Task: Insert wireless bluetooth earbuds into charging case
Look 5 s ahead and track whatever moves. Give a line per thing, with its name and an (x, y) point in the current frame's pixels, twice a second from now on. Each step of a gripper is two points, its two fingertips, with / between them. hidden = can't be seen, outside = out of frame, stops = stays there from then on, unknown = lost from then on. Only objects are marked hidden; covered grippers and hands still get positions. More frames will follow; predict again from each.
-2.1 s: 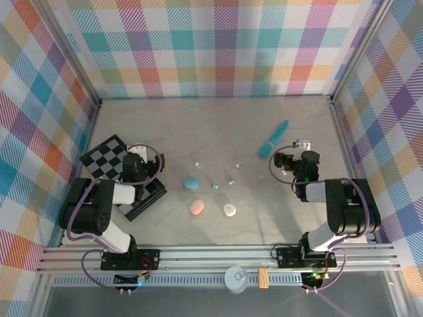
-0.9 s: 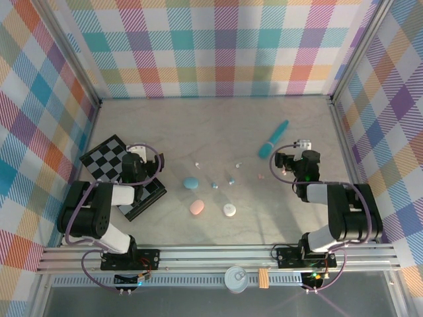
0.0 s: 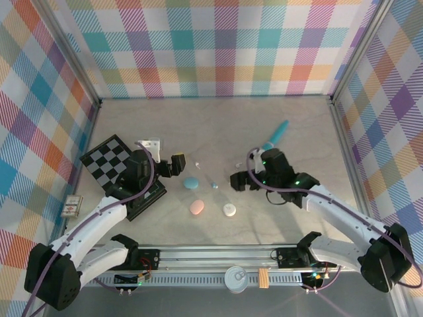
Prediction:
pink earbud charging case: (197, 207) (197, 207) (197, 207) (198, 207) (203, 204) (207, 202) (210, 202) (211, 201) (211, 202) (211, 202) (216, 196)
robot's left gripper: (158, 152)/(181, 155) (152, 160)/(175, 159) (140, 163)/(163, 159) (137, 163)/(160, 158) (133, 164)/(156, 159) (133, 166)/(156, 161) (133, 168)/(157, 164) (133, 168)/(157, 163) (133, 168)/(157, 164) (133, 167)/(157, 163) (142, 164)/(165, 162)
robot's right gripper: (235, 176)/(256, 171) (211, 205)/(231, 195) (192, 211)/(210, 196) (188, 205)/(208, 194) (200, 205)/(217, 198) (197, 193)/(214, 190) (205, 197)/(218, 195) (205, 195)/(219, 193) (205, 194)/(217, 193) (207, 196)/(216, 194) (212, 188)/(220, 188)

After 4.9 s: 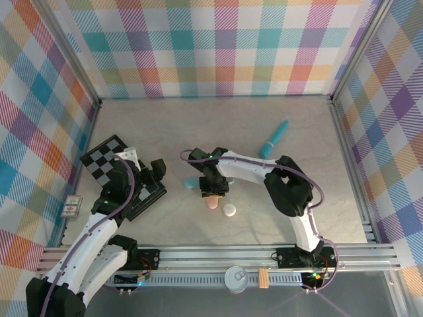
pink earbud charging case: (212, 201) (231, 176) (230, 173) (228, 170) (226, 166) (229, 165) (232, 164) (235, 162) (239, 154) (239, 149) (239, 149)
robot's left gripper: (136, 165)/(160, 161) (176, 167)/(196, 169) (213, 181)/(228, 183) (229, 177)/(234, 177) (226, 170)/(228, 170) (232, 171)/(233, 172) (234, 170)/(234, 170) (234, 165)/(235, 166) (215, 151)/(229, 170) (226, 147)/(239, 166) (231, 142)/(241, 157)
robot's right gripper: (210, 193)/(218, 193) (228, 167)/(236, 169) (230, 167)/(237, 169) (227, 166)/(234, 169) (235, 155)/(251, 161) (242, 162)/(247, 163) (239, 163)/(240, 164) (238, 161)/(239, 162) (245, 152)/(245, 154) (246, 146)/(245, 148) (246, 146)/(245, 149)

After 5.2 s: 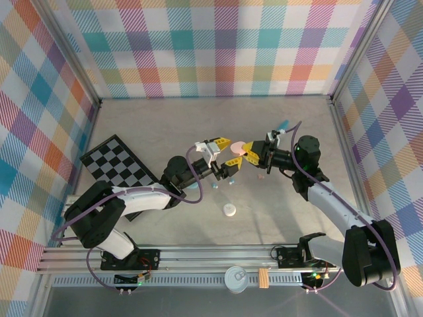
pink earbud charging case: (239, 149) (239, 149) (238, 149) (238, 149) (237, 149) (237, 150) (237, 152) (237, 154) (231, 157) (225, 160) (222, 162)
robot's left gripper: (231, 142)/(242, 157) (234, 143)/(243, 158) (234, 144)/(243, 158) (236, 145)/(243, 156) (236, 145)/(244, 158) (237, 146)/(244, 158) (238, 148)/(243, 156) (236, 152)/(240, 160) (224, 155)/(227, 162) (224, 160)/(226, 168) (223, 161)/(225, 169)
robot's right gripper: (245, 146)/(245, 149) (244, 146)/(244, 149) (244, 146)/(244, 149) (244, 147)/(244, 149) (244, 147)/(244, 149) (244, 147)/(244, 150) (244, 148)/(244, 150) (248, 143)/(251, 153) (242, 165)/(254, 151) (230, 166)/(241, 147) (231, 158)/(245, 140)

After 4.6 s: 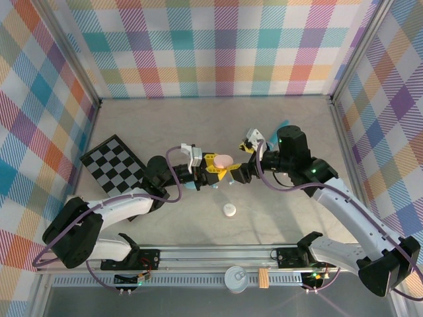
robot's right gripper: (230, 164)/(242, 145) (231, 156)/(246, 138) (230, 152)/(244, 135) (225, 164)/(236, 145) (223, 170)/(232, 150) (225, 164)/(237, 145) (228, 151)/(244, 134) (228, 159)/(242, 137) (265, 141)/(284, 137) (268, 159)/(290, 158) (282, 165)/(296, 163)

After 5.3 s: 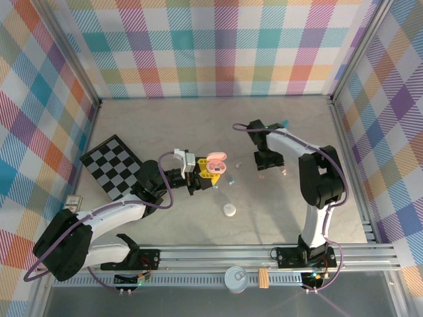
pink earbud: (261, 176) (261, 176) (261, 176) (261, 176) (261, 177) (261, 178) (259, 176) (254, 170) (247, 170) (242, 170) (240, 169)
robot's right gripper: (268, 166)/(279, 164) (256, 170)/(264, 166) (259, 172)/(265, 169) (260, 175)/(266, 171) (263, 175)/(268, 172) (264, 175)/(267, 173) (260, 174)/(264, 172) (255, 167)/(259, 168) (248, 166)/(250, 167) (243, 166)/(245, 168) (241, 165)/(243, 168)

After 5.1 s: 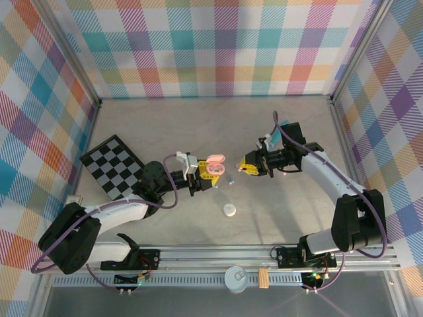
pink earbud charging case: (215, 166) (219, 160) (218, 158) stops
pink earbud: (240, 169) (228, 166) (220, 162) (218, 161) (217, 160) (216, 160) (215, 159) stops
robot's left gripper: (216, 166)/(218, 174) (219, 160)/(222, 167) (220, 158)/(223, 165) (220, 158)/(223, 165) (220, 158)/(223, 165) (220, 158)/(223, 165) (219, 155)/(222, 162) (216, 155)/(220, 163) stops
robot's right gripper: (241, 165)/(243, 167) (228, 161)/(230, 163) (219, 155)/(221, 157) (218, 155)/(220, 157) (216, 156)/(219, 158) (219, 155)/(225, 159) (251, 152)/(261, 154) (285, 162)/(296, 166) (284, 168)/(291, 171) (285, 165)/(289, 167) (282, 166)/(288, 168)

